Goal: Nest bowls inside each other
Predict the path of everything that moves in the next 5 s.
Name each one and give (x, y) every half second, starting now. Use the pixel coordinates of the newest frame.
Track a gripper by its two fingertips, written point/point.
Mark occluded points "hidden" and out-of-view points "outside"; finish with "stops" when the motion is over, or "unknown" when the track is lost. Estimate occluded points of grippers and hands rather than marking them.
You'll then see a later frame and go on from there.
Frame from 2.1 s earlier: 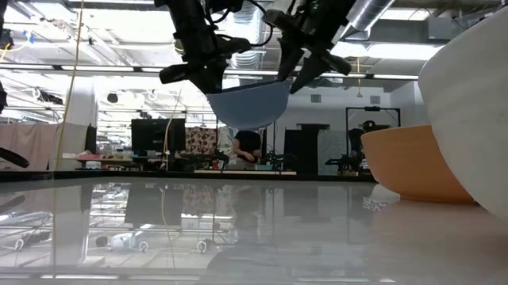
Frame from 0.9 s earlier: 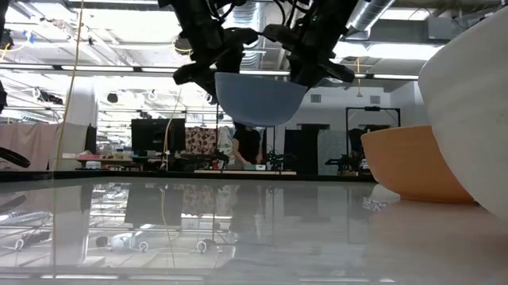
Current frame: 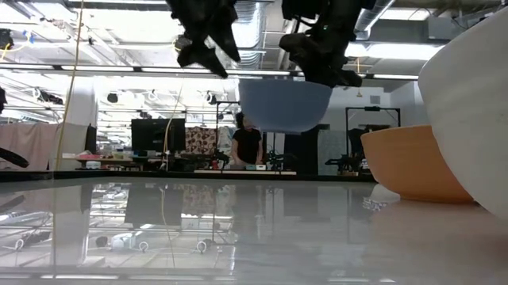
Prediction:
blue bowl: (285, 105) (311, 102) (336, 100) (362, 97) (384, 106) (402, 121) (403, 138) hidden hidden hidden hidden
robot's left gripper: (227, 77)/(239, 63) (206, 25)/(215, 8) (195, 15)/outside (194, 19)/(204, 3) (194, 19)/(204, 4) (194, 19)/(203, 4) (194, 19)/(203, 4) (194, 19)/(203, 4) (192, 21)/(202, 6) stops
robot's right gripper: (305, 116)/(305, 116) (333, 102)/(334, 102) (385, 100)/(385, 100) (387, 104)/(388, 104) (413, 115)/(414, 115) (426, 134)/(426, 134) (425, 149)/(426, 149) (428, 149)/(429, 150) (421, 147)/(428, 150) (415, 136)/(431, 142) (417, 111)/(430, 116)

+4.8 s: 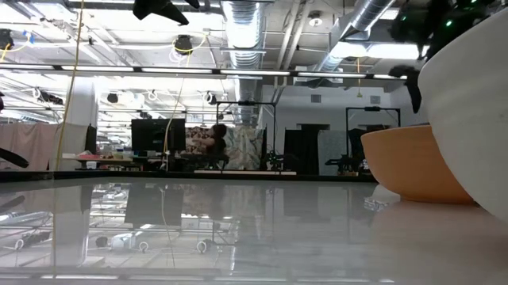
robot's left gripper: (190, 23)/(200, 9) (190, 23)/(200, 8) (191, 23)/(201, 7) (210, 25)/(218, 6) (233, 45)/(242, 25) (236, 45)/(246, 25) (238, 44)/(247, 23) (270, 64)/(278, 43) (293, 101)/(303, 82) (301, 83)/(315, 67) (342, 100)/(361, 85)
robot's right gripper: (414, 123)/(432, 129) (415, 124)/(416, 124) (418, 134)/(419, 134) (421, 105)/(422, 105) (437, 118)/(438, 118) (427, 134)/(428, 134) (423, 136)/(423, 136) (408, 88)/(408, 89) (407, 81)/(408, 82) stops

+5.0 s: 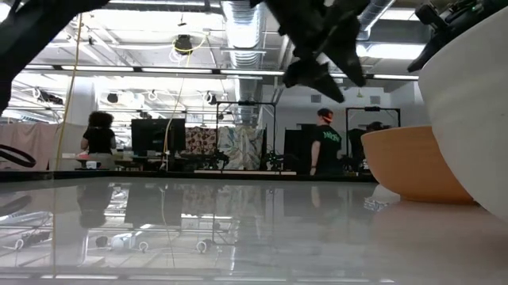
orange bowl: (430, 162) (430, 162) (430, 162) (398, 154) (374, 151) (314, 123) (298, 114) (296, 114) (297, 110) (297, 107) (299, 105)
robot's left gripper: (342, 100)/(361, 85) (356, 119)/(376, 112) (365, 137)/(386, 132) (355, 170)/(366, 170) (341, 154)/(341, 154) (285, 121)/(285, 121) (271, 118)/(271, 118) (275, 118)/(275, 118) (277, 115)/(277, 115) (278, 118)/(278, 118) (288, 116)/(288, 116)
robot's right gripper: (405, 80)/(406, 81) (405, 80)/(405, 81) (405, 80)/(405, 81) (405, 81)/(406, 82) (407, 86)/(408, 87) (410, 95)/(411, 95) (390, 112)/(390, 113) (369, 99)/(370, 99) (393, 72)/(393, 79) (391, 52)/(382, 58) (369, 43)/(357, 48)

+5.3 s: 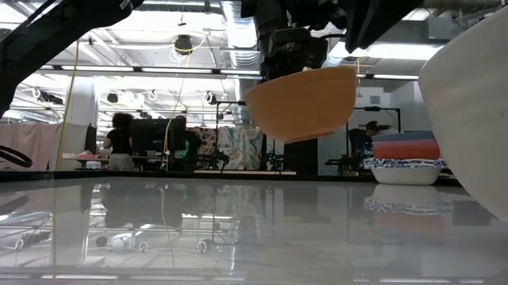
orange bowl: (302, 104) (302, 102) (302, 101) (302, 99) (304, 93) (306, 90) (307, 90) (313, 94) (318, 97) (334, 97) (370, 96)
robot's left gripper: (291, 116)/(291, 116) (291, 115)/(291, 115) (291, 115)/(291, 115) (292, 114)/(292, 114) (297, 112)/(298, 112) (293, 114)/(294, 107) (286, 101)/(284, 95) (277, 91)/(275, 82) (262, 64)/(258, 50) (231, 15)/(230, 0) outside
robot's right gripper: (362, 56)/(349, 60) (366, 78)/(343, 80) (366, 92)/(334, 89) (355, 98)/(340, 96) (356, 99)/(354, 99) (354, 100)/(353, 100) (342, 96)/(341, 96) (349, 97)/(348, 97) (357, 104)/(356, 104) (346, 101)/(345, 101) (370, 99)/(370, 99)

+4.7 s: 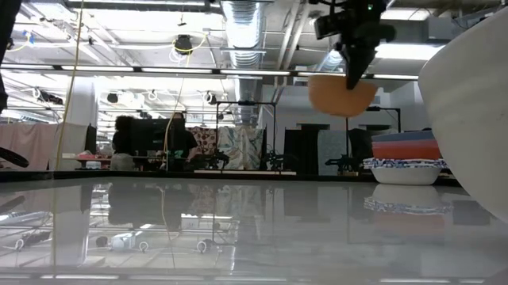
orange bowl: (342, 95) (389, 97) (401, 110) (402, 120) (404, 130) (405, 137) stops
robot's left gripper: (217, 2)/outside outside outside outside outside outside outside outside stops
robot's right gripper: (351, 99)/(350, 99) (380, 103)/(381, 103) (390, 114)/(390, 114) (390, 138)/(390, 138) (391, 143)/(392, 142) (388, 142)/(394, 141) (377, 103)/(384, 103) (403, 108)/(404, 108) (404, 129)/(404, 129) (400, 125)/(401, 125) (402, 135)/(402, 134)

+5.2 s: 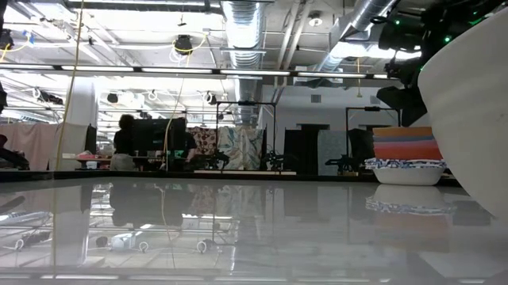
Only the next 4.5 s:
plain white bowl: (480, 115) (480, 115) (480, 115) (480, 115) (480, 115) (480, 115) (480, 115) (480, 115) (476, 117) (456, 124)
robot's left gripper: outside outside outside outside outside (273, 12)/outside outside outside (407, 79)/(483, 30) (405, 175)/(471, 165)
robot's right gripper: (402, 135)/(403, 135) (386, 129)/(387, 129) (382, 131)/(382, 131) (380, 85)/(380, 86) (407, 61)/(407, 61) (473, 58)/(472, 59) outside (499, 63)/(498, 64) outside outside

